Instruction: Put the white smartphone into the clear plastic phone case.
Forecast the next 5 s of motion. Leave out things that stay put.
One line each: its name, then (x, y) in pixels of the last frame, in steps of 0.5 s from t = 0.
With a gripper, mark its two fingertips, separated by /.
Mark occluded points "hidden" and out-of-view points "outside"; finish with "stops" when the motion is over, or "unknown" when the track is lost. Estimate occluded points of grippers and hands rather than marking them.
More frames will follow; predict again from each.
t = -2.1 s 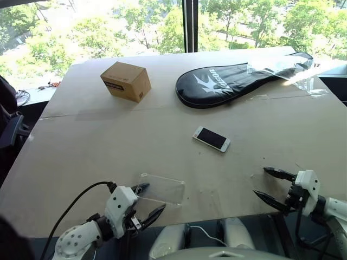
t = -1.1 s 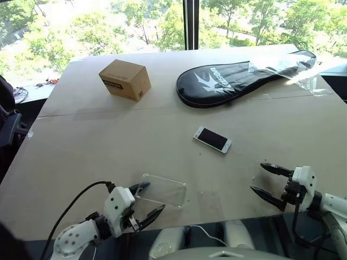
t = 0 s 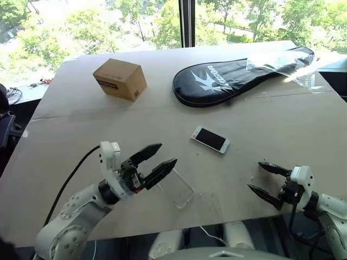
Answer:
clear plastic phone case: (173, 185) (176, 184) (178, 184) (183, 162) (189, 137) (195, 155) (181, 158) (179, 160) stops
left gripper: (162, 144)/(177, 159) (156, 161)/(169, 174) (160, 168)/(167, 176) (164, 151)/(168, 154) (173, 130)/(176, 130) (187, 149)/(189, 145) (155, 131)/(163, 155) (163, 144)/(169, 168) (169, 154)/(172, 178) (165, 150)/(167, 173) (161, 132)/(168, 152)
right gripper: (258, 162)/(247, 184) (257, 170)/(251, 197) (257, 173)/(254, 205) (257, 169)/(253, 201) (256, 164)/(252, 195) (256, 157)/(250, 187) (257, 155)/(250, 184) (250, 146)/(241, 171) (240, 137)/(229, 158) (221, 131)/(209, 149) (218, 133)/(209, 150)

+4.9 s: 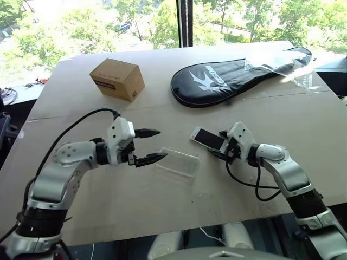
clear plastic phone case: (177, 162) (177, 162) (177, 162) (177, 162) (177, 161) (181, 154) (179, 154) (179, 154) (179, 154) (189, 164) (193, 168)
white smartphone: (209, 140) (210, 142) (204, 150) (194, 162) (190, 160) (192, 156) (190, 157) (191, 157) (191, 158) (193, 156) (196, 161)
left gripper: (161, 132)/(168, 154) (160, 131)/(166, 146) (164, 135)/(166, 140) (172, 144)/(174, 147) (175, 148)/(176, 151) (182, 157)/(183, 159) (179, 154)/(180, 156) (179, 142)/(180, 145) (156, 138)/(157, 140) (172, 149)/(173, 152) (176, 146)/(176, 149)
right gripper: (219, 132)/(208, 149) (218, 135)/(210, 153) (211, 143)/(205, 162) (202, 153)/(197, 173) (198, 152)/(192, 172) (199, 150)/(192, 167) (198, 146)/(188, 166) (220, 161)/(220, 164) (214, 163)/(214, 166) (213, 159)/(213, 161) (215, 158)/(213, 169)

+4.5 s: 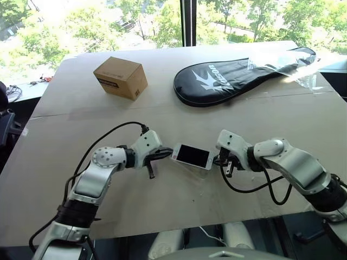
clear plastic phone case: (189, 164) (193, 168) (196, 172) (198, 174) (198, 174) (198, 174) (209, 159) (207, 157) stops
white smartphone: (193, 156) (196, 161) (200, 166) (202, 168) (202, 168) (202, 168) (213, 155) (210, 153) (208, 154) (209, 157) (208, 158)
left gripper: (172, 149)/(173, 152) (176, 146)/(176, 149) (179, 143)/(179, 145) (187, 147)/(188, 149) (196, 187)/(196, 190) (207, 198)/(205, 201) (228, 173)/(228, 175) (199, 156)/(199, 159) (190, 150)/(190, 152) (192, 144)/(192, 146) (199, 147)/(199, 149)
right gripper: (213, 159)/(213, 161) (215, 158)/(213, 169) (216, 158)/(214, 176) (216, 157)/(214, 181) (223, 153)/(222, 177) (240, 157)/(238, 182) (239, 150)/(235, 174) (228, 139)/(224, 162) (222, 143)/(222, 167) (219, 148)/(220, 172) (220, 150)/(220, 173)

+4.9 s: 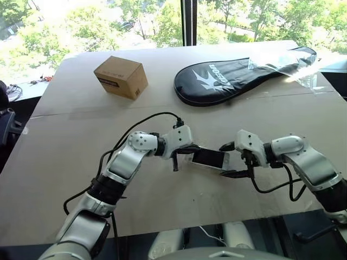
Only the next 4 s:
clear plastic phone case: (207, 158) (206, 158) (206, 158) (211, 158) (214, 159) (211, 158) (209, 158) (206, 159) (204, 160)
white smartphone: (208, 158) (208, 158) (209, 158) (213, 158) (215, 158) (212, 157) (210, 157) (206, 158) (204, 159)
left gripper: (200, 147)/(201, 149) (193, 149)/(193, 151) (186, 150)/(186, 153) (190, 152)/(190, 154) (181, 138)/(182, 140) (201, 149)/(202, 151) (203, 151)/(205, 155) (185, 145)/(188, 154) (173, 141)/(178, 153)
right gripper: (219, 149)/(219, 174) (224, 154)/(224, 169) (230, 158)/(230, 164) (223, 159)/(223, 162) (227, 151)/(227, 154) (227, 153)/(226, 156) (231, 153)/(229, 160) (241, 141)/(236, 157) (247, 134)/(240, 156)

